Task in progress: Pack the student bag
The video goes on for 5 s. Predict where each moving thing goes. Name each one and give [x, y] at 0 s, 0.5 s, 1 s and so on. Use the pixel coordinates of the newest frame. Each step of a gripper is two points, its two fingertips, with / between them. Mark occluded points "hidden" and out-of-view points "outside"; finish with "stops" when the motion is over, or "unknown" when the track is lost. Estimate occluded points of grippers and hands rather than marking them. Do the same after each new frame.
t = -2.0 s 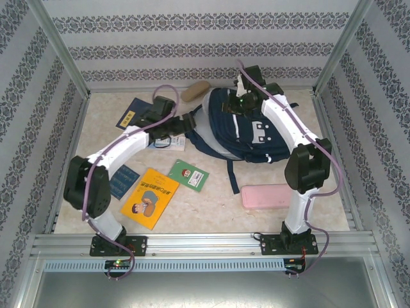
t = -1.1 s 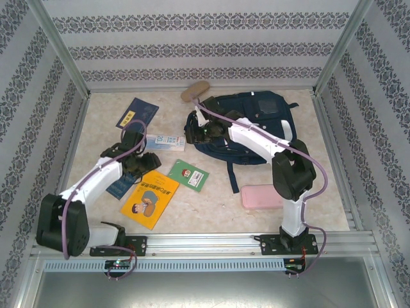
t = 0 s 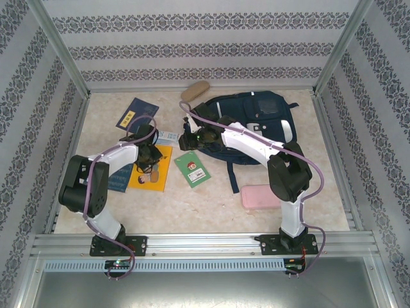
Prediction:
yellow picture book: [151, 167] [153, 167] [156, 167] stops
small green book: [193, 169] [194, 169] [195, 168] [195, 168] [194, 166] [191, 163] [186, 158] [188, 157] [190, 156] [191, 154] [193, 152]
robot's left gripper: [154, 163]/[155, 162] [144, 163]/[147, 162] [149, 176]/[152, 175] [145, 179]/[152, 174] [143, 183]/[151, 178] [145, 182]/[152, 177] [145, 182]/[152, 177] [147, 180]/[154, 175] [144, 179]/[150, 175] [137, 180]/[144, 176] [138, 183]/[145, 179]
robot's right gripper: [182, 146]/[190, 145] [174, 150]/[182, 150] [169, 169]/[177, 170] [171, 166]/[179, 167] [170, 165]/[179, 165] [165, 160]/[173, 161] [163, 153]/[167, 155] [158, 169]/[162, 170] [175, 165]/[182, 166] [183, 161]/[191, 161] [168, 165]/[176, 163]

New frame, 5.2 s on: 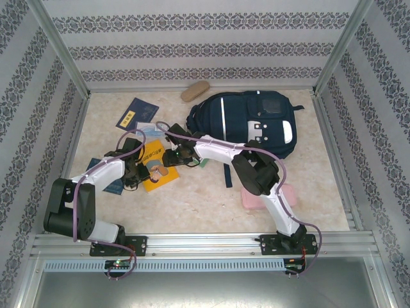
yellow picture book: [157, 166] [155, 166] [152, 166] [149, 166] [150, 165] [160, 153] [173, 126] [181, 109] [183, 104] [183, 110] [169, 118]
robot's left gripper: [139, 183]/[145, 179] [139, 183]/[145, 179] [138, 183]/[145, 180] [138, 183]/[144, 179] [139, 183]/[145, 179] [143, 170]/[151, 165] [160, 137]/[168, 125] [170, 121]/[172, 111] [167, 110]/[168, 108] [165, 112]/[166, 110] [152, 118]/[153, 116]
robot's right gripper: [167, 164]/[175, 162] [162, 163]/[169, 164] [160, 161]/[166, 163] [159, 162]/[165, 163] [155, 168]/[159, 169] [167, 158]/[169, 159] [186, 124]/[188, 126] [188, 116]/[189, 118] [190, 113]/[191, 115] [195, 119]/[200, 123] [210, 118]/[218, 118]

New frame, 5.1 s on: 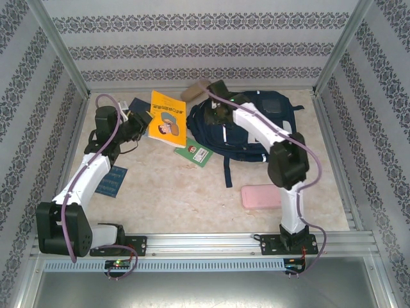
yellow picture book: [167, 119] [168, 124] [177, 127] [201, 121] [231, 120] [246, 127] [249, 130] hidden hidden hidden hidden
dark blue book with barcode: [101, 178] [101, 178] [101, 178] [101, 178] [101, 178] [101, 178] [101, 178] [101, 178] [101, 178] [104, 175] [110, 171]
robot's left gripper: [152, 118]/[153, 116] [150, 123]/[151, 121] [154, 124]/[155, 122] [184, 119]/[185, 118] [217, 116]/[218, 114] [236, 126]/[238, 125] [225, 133]/[235, 127] [191, 118]/[203, 111] [130, 147]/[143, 137] [102, 177]/[113, 165] [116, 173]/[126, 162]
robot's right gripper: [210, 119]/[218, 118] [212, 127]/[215, 126] [219, 117]/[220, 117] [236, 99]/[237, 99] [240, 96]/[241, 96] [242, 96]/[242, 96] [242, 99]/[242, 99] [230, 108]/[232, 108] [210, 122]/[218, 123] [196, 124]/[216, 126] [195, 123]/[215, 125]

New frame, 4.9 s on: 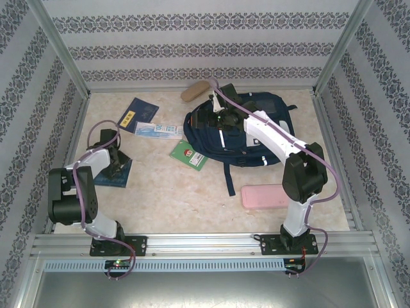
dark blue book with barcode: [107, 171] [144, 166] [152, 165] [152, 165] [152, 165] [151, 169] [149, 173] [147, 169] [146, 165] [144, 159] [143, 155]
robot's left gripper: [114, 174]/[124, 163] [157, 165]/[168, 157] [145, 173]/[157, 163] [136, 187]/[147, 175] [141, 189]/[151, 178] [141, 188]/[151, 178] [141, 189]/[151, 179] [142, 185]/[149, 176] [147, 165]/[150, 159] [144, 167]/[145, 165] [143, 161]/[145, 160]
robot's right gripper: [195, 123]/[215, 125] [193, 123]/[213, 125] [178, 138]/[190, 137] [158, 152]/[170, 148] [158, 151]/[169, 148] [161, 169]/[167, 166] [162, 168]/[167, 167] [161, 167]/[166, 167] [157, 170]/[162, 169] [165, 151]/[174, 149] [203, 124]/[214, 122]

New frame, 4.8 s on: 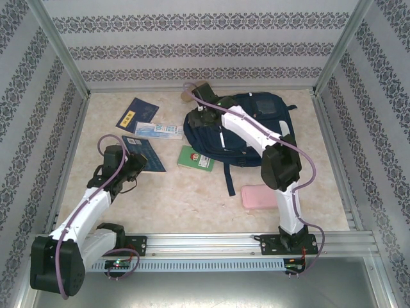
navy backpack: [241, 129] [241, 129] [241, 128] [240, 123] [238, 121] [237, 120] [240, 120] [240, 124] [239, 129] stops
dark blue book with barcode: [143, 155] [143, 155] [153, 139] [184, 120] [218, 116] hidden hidden hidden hidden hidden hidden
robot's left gripper: [143, 161]/[145, 160] [144, 161]/[145, 159] [148, 143]/[149, 142] [183, 125]/[184, 124] [224, 121]/[225, 120] [242, 127]/[245, 126] [228, 133]/[242, 130] [187, 132]/[201, 127] [154, 139]/[167, 134] [128, 130]/[138, 123] [130, 118]/[138, 112]
robot's right gripper: [194, 121]/[205, 119] [207, 132]/[216, 130] [214, 121]/[215, 121] [226, 101]/[227, 102] [233, 94]/[233, 94] [238, 92]/[238, 92] [240, 93]/[241, 93] [229, 108]/[230, 109] [208, 123]/[218, 122] [184, 140]/[203, 138] [180, 138]/[201, 136]

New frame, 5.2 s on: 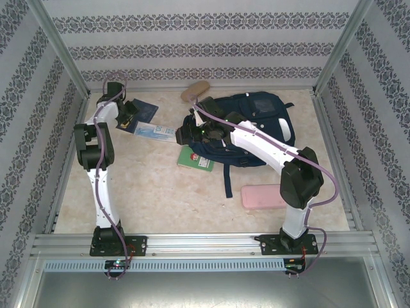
navy book with yellow label: [137, 117] [120, 146] [125, 165] [146, 179] [150, 182] [152, 179] [156, 177] [161, 177] [161, 177] [163, 175] [164, 174]
light blue and white stationery pack: [158, 132] [158, 139] stops
robot's left gripper: [129, 120]/[136, 113] [114, 151]/[120, 144] [126, 183]/[133, 175] [156, 187]/[164, 180] [146, 192]/[152, 185] [146, 195]/[148, 193] [143, 187]/[145, 185] [141, 177]/[144, 175] [142, 187]/[146, 185] [145, 188]/[148, 186] [147, 184]/[150, 182]
robot's right gripper: [181, 138]/[201, 136] [176, 136]/[196, 134] [168, 137]/[188, 135] [170, 139]/[189, 137] [166, 150]/[180, 147] [158, 169]/[166, 166] [168, 172]/[173, 170] [170, 181]/[177, 178] [169, 170]/[176, 168] [166, 169]/[172, 168] [162, 176]/[168, 176]

